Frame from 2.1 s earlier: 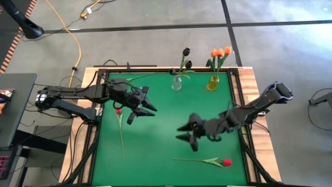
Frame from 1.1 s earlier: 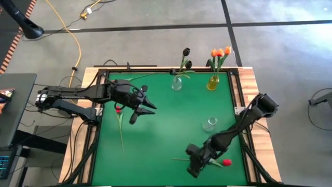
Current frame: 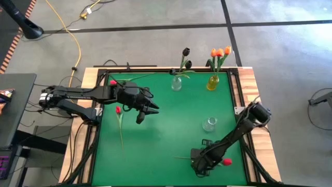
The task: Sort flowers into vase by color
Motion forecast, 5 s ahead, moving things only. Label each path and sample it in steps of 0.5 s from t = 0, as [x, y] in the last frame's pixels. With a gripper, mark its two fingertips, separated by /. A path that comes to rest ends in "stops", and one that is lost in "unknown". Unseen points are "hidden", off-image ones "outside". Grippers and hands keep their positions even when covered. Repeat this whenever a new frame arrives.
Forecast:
red tulip: [207, 161] [203, 157] [194, 137] [187, 115] [183, 110] [179, 111] [176, 108] [176, 107] [181, 113] [178, 97] [181, 95]
robot's left gripper: [159, 109]/[158, 113] [159, 109]/[158, 113] [159, 118]/[159, 120] [163, 127]/[162, 128] [166, 123]/[165, 125] [165, 121]/[165, 123] [165, 122]/[165, 124] [164, 123]/[164, 123] [165, 122]/[165, 122] [168, 111]/[168, 111] [172, 110]/[172, 110]
robot's right gripper: [203, 162]/[203, 158] [198, 158]/[198, 158] [190, 139]/[190, 139] [179, 116]/[179, 116] [177, 115]/[176, 115] [174, 115]/[173, 115] [170, 113]/[169, 113] [169, 113]/[169, 112] [170, 120]/[169, 117] [178, 119]/[179, 111] [182, 116]/[184, 110]

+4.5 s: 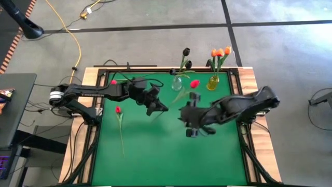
red tulip: [178, 97] [181, 95] [181, 94] [181, 93] [181, 91] [181, 92] [192, 92] [212, 96] [215, 97] [213, 102] [212, 108]
robot's left gripper: [168, 111]/[168, 111] [172, 110]/[172, 110] [172, 110]/[172, 110] [173, 108]/[173, 108] [174, 106]/[174, 106] [174, 106]/[174, 106] [172, 101]/[171, 106] [166, 99]/[166, 104] stops
robot's right gripper: [178, 119]/[179, 111] [182, 116]/[184, 110] [175, 107]/[176, 101] [172, 105]/[173, 98] [172, 103]/[173, 99] [172, 101]/[173, 100] [184, 102]/[184, 101] [210, 105]/[210, 105] [213, 104]/[213, 103] [210, 109]/[211, 108] [212, 120]/[213, 115]

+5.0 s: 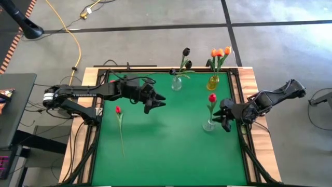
red tulip: [120, 126] [120, 126] [120, 126] [120, 126] [120, 126] [120, 126] [125, 126] [138, 121] [151, 110] [157, 106] [162, 104]
robot's left gripper: [165, 100]/[166, 104] [154, 99]/[156, 104] [127, 105]/[130, 109] [117, 120]/[122, 123] [115, 133]/[120, 135] [117, 135]/[122, 136] [120, 135]/[123, 135] [132, 132]/[132, 132] [149, 120]/[149, 120] [157, 118]/[157, 118] [165, 123]/[165, 123]
robot's right gripper: [212, 120]/[213, 115] [216, 128]/[217, 124] [219, 143]/[220, 140] [215, 151]/[216, 148] [216, 150]/[217, 147] [216, 150]/[217, 147] [216, 150]/[217, 147] [216, 150]/[217, 146] [212, 149]/[213, 147] [200, 143]/[198, 139] [184, 125]/[183, 119]

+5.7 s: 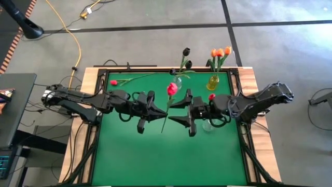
red tulip: [169, 103] [169, 96] [169, 91] [169, 90] [170, 90] [184, 97] [204, 107] [212, 105] [215, 105] [212, 110] [209, 118]
robot's left gripper: [167, 115]/[167, 115] [168, 110]/[168, 110] [168, 103]/[168, 103] [169, 102]/[169, 102] [169, 101]/[169, 101] [164, 96]/[164, 103] [158, 92]/[159, 98] [157, 91]/[159, 97] [157, 92]/[159, 97] [155, 93]/[157, 99] [148, 89]/[151, 93]
robot's right gripper: [169, 117]/[168, 106] [167, 110]/[167, 100] [166, 107]/[167, 97] [166, 101]/[167, 96] [167, 99]/[167, 98] [178, 103]/[178, 102] [206, 121]/[206, 121] [214, 108]/[214, 108] [214, 107]/[214, 107] [213, 111]/[213, 110] [212, 116]/[213, 112]

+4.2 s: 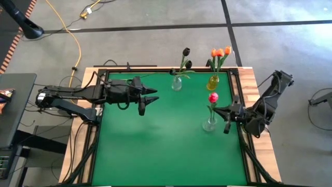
red tulip: [213, 106] [212, 112] [208, 123] stops
red tulip: [129, 79] [129, 79] [129, 79] [129, 79] [129, 79] [129, 79] [130, 79] [131, 81] [136, 81] [144, 83] [154, 96]
robot's left gripper: [157, 92]/[159, 97] [151, 92]/[154, 97] [147, 86]/[149, 91] [139, 78]/[142, 82] [136, 76]/[138, 80] [135, 78]/[138, 82] [133, 77]/[134, 81] [133, 82]/[133, 82] [142, 82]/[142, 82] [145, 73]/[145, 73] [158, 89]/[158, 89]
robot's right gripper: [213, 109]/[214, 108] [212, 113]/[213, 112] [212, 119]/[212, 114] [215, 119]/[216, 113] [219, 119]/[219, 114] [219, 118]/[219, 114] [217, 120]/[217, 115] [215, 123]/[215, 119] [219, 129]/[217, 124] [213, 108]/[213, 98] [176, 90]/[178, 84]

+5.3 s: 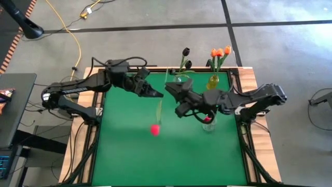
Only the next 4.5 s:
red tulip: [160, 106] [159, 107] [159, 107] [159, 109] [159, 109] [159, 108] [160, 103] [173, 85] [216, 74] [230, 84]
robot's left gripper: [163, 96]/[163, 96] [163, 96]/[163, 96] [162, 98]/[162, 98] [163, 103]/[163, 103] [163, 104]/[163, 104] [163, 102]/[163, 102] [160, 96]/[160, 96] [141, 71]/[142, 74] [145, 77]/[147, 81] [149, 79]/[150, 83]
robot's right gripper: [166, 87]/[167, 83] [167, 91]/[166, 87] [167, 94]/[165, 90] [163, 98]/[161, 95] [162, 98]/[160, 96] [162, 98]/[161, 96] [162, 95]/[162, 95] [174, 83]/[174, 82] [219, 78]/[220, 77] [220, 95]/[220, 95]

